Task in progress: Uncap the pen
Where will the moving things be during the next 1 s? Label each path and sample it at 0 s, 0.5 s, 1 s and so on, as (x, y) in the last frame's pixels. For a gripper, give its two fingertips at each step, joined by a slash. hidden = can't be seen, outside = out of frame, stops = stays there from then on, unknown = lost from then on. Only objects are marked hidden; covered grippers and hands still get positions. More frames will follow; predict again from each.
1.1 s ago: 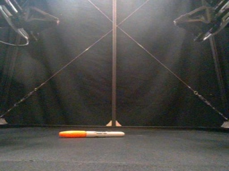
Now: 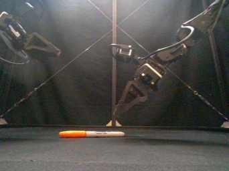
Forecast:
marker pen with orange cap: (92, 134) (92, 134) (95, 114)
left gripper: (60, 52)/(59, 54) (60, 55)/(59, 57) (68, 62)/(69, 70)
right gripper: (115, 116)/(116, 117) (110, 133)/(112, 131) (111, 116)/(113, 114)

